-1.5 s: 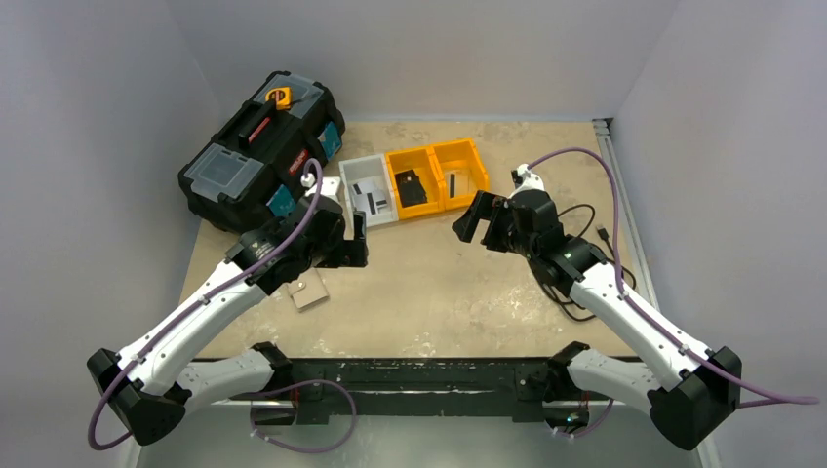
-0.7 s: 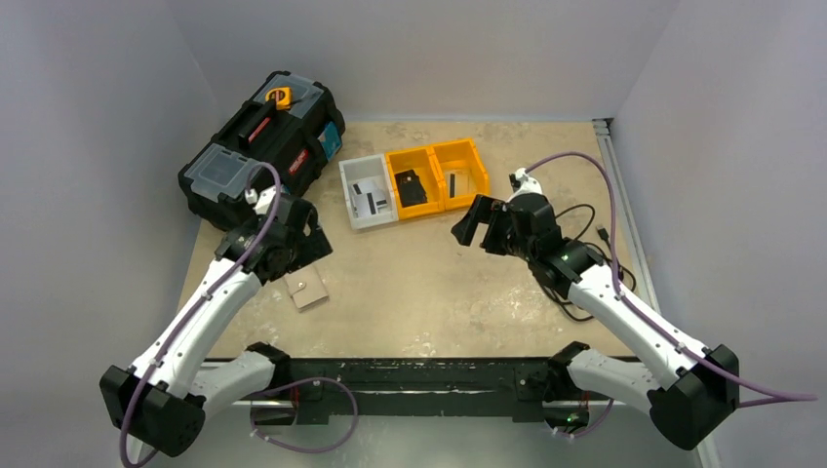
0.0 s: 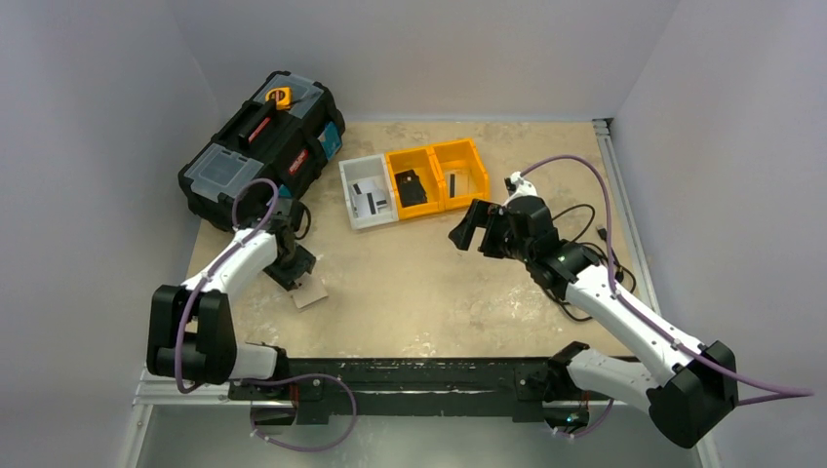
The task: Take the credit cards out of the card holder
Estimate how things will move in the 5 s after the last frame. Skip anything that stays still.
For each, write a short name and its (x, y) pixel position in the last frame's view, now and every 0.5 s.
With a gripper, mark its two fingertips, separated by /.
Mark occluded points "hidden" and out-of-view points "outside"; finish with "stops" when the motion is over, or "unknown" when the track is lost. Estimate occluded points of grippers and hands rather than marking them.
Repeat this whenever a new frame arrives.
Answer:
beige card holder: (308, 290) (338, 291) (368, 291) (396, 292) (404, 288) (411, 288) (413, 289) (411, 291) (410, 296) (416, 299) (425, 304)
robot's left gripper: (297, 286)/(307, 274) (300, 286)/(301, 285) (343, 287)/(343, 287) (381, 290)/(381, 290) (391, 282)/(391, 282) (388, 284)/(388, 284) (386, 284)/(386, 284) (381, 287)/(381, 287) (368, 304)/(368, 304) (376, 282)/(383, 281) (399, 300)/(399, 300)
robot's right gripper: (451, 233)/(482, 239) (451, 237)/(482, 242) (452, 244)/(483, 250) (426, 271)/(457, 273) (406, 279)/(435, 279) (415, 276)/(440, 276) (400, 271)/(425, 269) (414, 279)/(418, 279) (436, 294)/(436, 294) (440, 295)/(440, 295) (449, 304)/(449, 304)

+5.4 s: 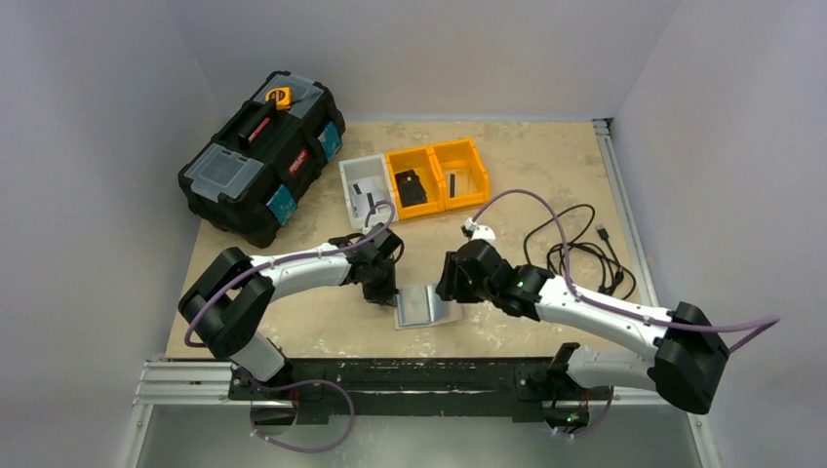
robot's left gripper: (396, 303)/(396, 303) (396, 303)/(396, 303) (396, 303)/(396, 303) (396, 303)/(396, 303) (395, 302)/(395, 302) (400, 287)/(401, 287) (410, 294)/(410, 294) (412, 298)/(412, 298) (424, 299)/(424, 299) (441, 303)/(441, 303) (433, 292)/(433, 292)
robot's right gripper: (437, 289)/(451, 290) (413, 286)/(424, 286) (417, 295)/(432, 295) (420, 296)/(424, 295) (423, 296)/(423, 296) (423, 296)/(423, 296) (423, 297)/(423, 297) (422, 297)/(426, 297) (432, 287)/(441, 287) (442, 293)/(451, 294) (427, 298)/(434, 298)

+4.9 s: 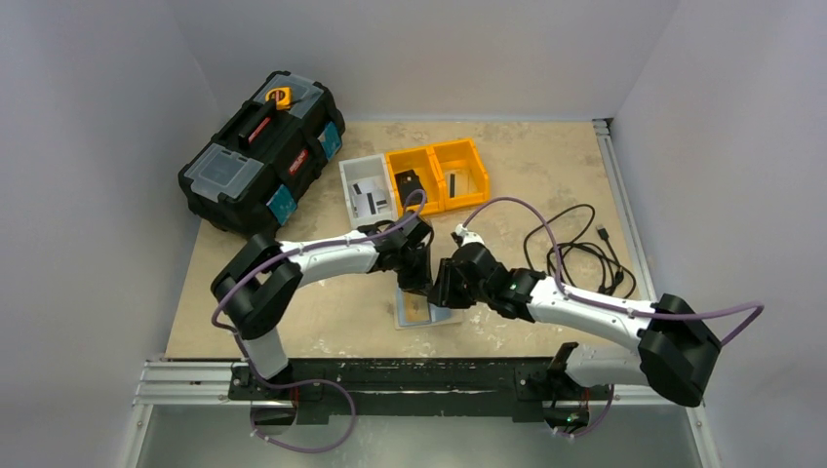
gold credit card: (415, 305) (415, 305) (415, 305) (417, 305) (418, 304) (419, 304) (422, 304) (424, 304) (430, 302) (438, 297) (447, 272)
robot's left gripper: (435, 294)/(435, 294) (405, 296)/(405, 296) (404, 301)/(404, 301) (407, 301)/(407, 301) (406, 301)/(406, 301) (406, 301)/(406, 301) (407, 300)/(407, 300) (407, 300)/(407, 300) (407, 300)/(407, 300) (407, 299)/(407, 299) (406, 282)/(413, 281)
robot's right gripper: (429, 298)/(435, 298) (426, 295)/(433, 296) (422, 301)/(428, 302) (420, 301)/(426, 302) (424, 304)/(428, 306) (427, 308)/(428, 308) (433, 305)/(433, 305) (431, 306)/(434, 308) (436, 303)/(436, 303) (448, 300)/(448, 300) (447, 285)/(447, 285)

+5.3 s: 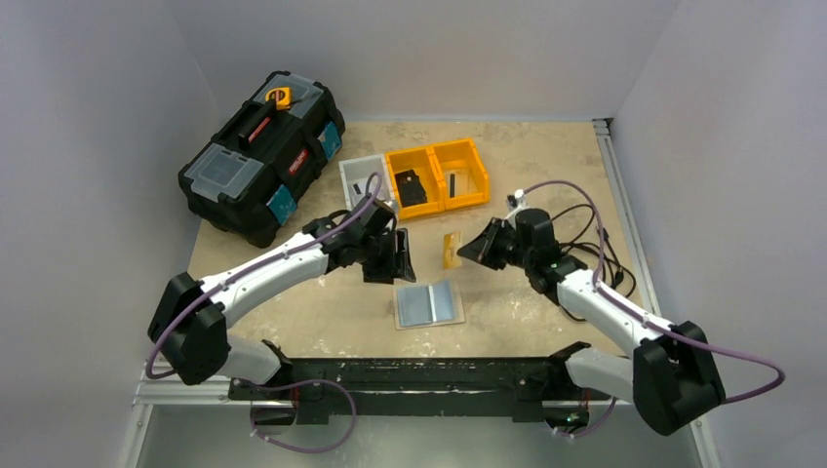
gold credit card: (452, 251) (459, 216) (459, 204) (459, 192) (459, 181) stops
robot's left gripper: (395, 281)/(413, 278) (379, 282)/(404, 280) (372, 287)/(396, 284) (369, 293)/(394, 291) (366, 293)/(391, 289) (358, 293)/(383, 288) (358, 296)/(382, 291) (360, 298)/(384, 293) (396, 293)/(408, 292) (413, 299)/(422, 298) (416, 306)/(418, 306)
robot's right gripper: (459, 251)/(459, 251) (477, 172)/(477, 172) (464, 166)/(464, 166) (465, 172)/(472, 175) (441, 234)/(451, 236) (415, 292)/(429, 291) (418, 303)/(433, 301) (422, 302)/(424, 302) stops

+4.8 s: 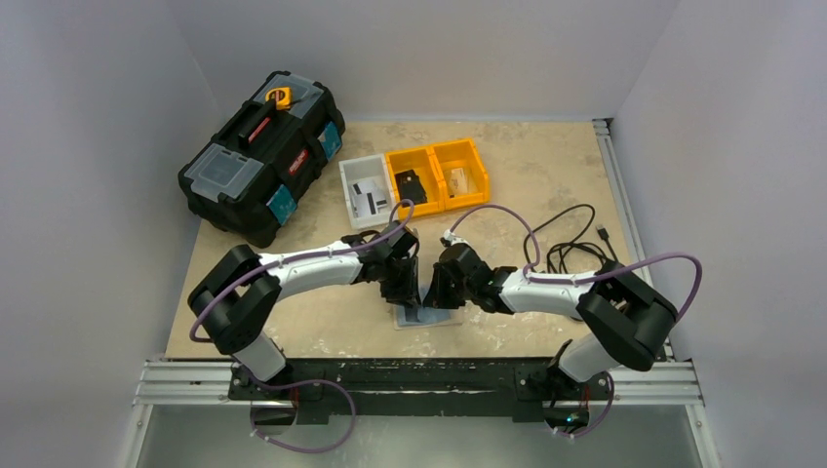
robot's left gripper: (414, 305)/(420, 304) (415, 306)/(415, 306) (419, 303)/(419, 303) (441, 302)/(448, 302) (441, 302)/(457, 301) (410, 274)/(426, 270) (375, 285)/(389, 281) (375, 288)/(387, 285) (395, 298)/(405, 297) (402, 304)/(411, 303) (400, 309)/(412, 307)
robot's right gripper: (424, 303)/(424, 303) (420, 301)/(436, 302) (427, 280)/(460, 284) (447, 281)/(481, 287) (452, 284)/(485, 290) (432, 290)/(463, 291) (415, 299)/(434, 297) (414, 302)/(425, 301) stops

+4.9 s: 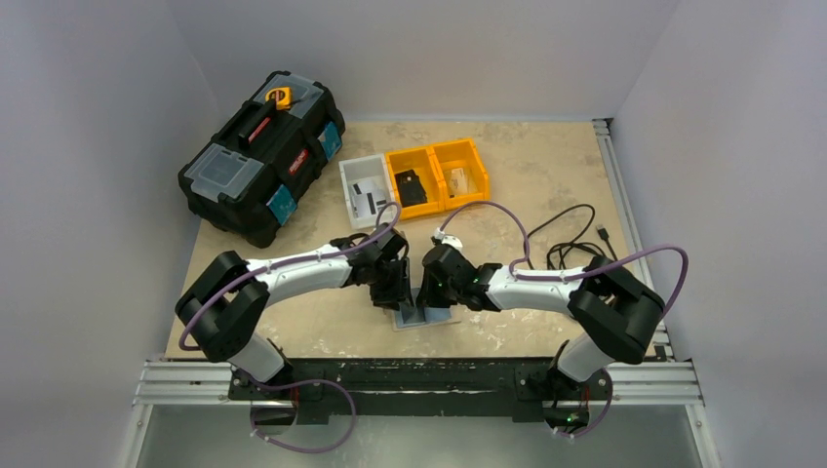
robot's left gripper: (401, 308)/(412, 306) (402, 309)/(413, 307) (403, 309)/(412, 308) (407, 309)/(416, 307) (402, 311)/(412, 309) (403, 312)/(412, 310) (404, 313)/(409, 312) (404, 313)/(404, 313) (410, 310)/(410, 310) (426, 294)/(426, 294) (440, 294)/(443, 293)
robot's right gripper: (419, 302)/(421, 302) (419, 303)/(421, 303) (419, 303)/(421, 303) (419, 303)/(421, 303) (420, 303)/(421, 303) (420, 303)/(421, 303) (420, 303)/(421, 303) (420, 302)/(421, 302) (424, 304)/(429, 305) (432, 301)/(442, 302) (446, 291)/(458, 292)

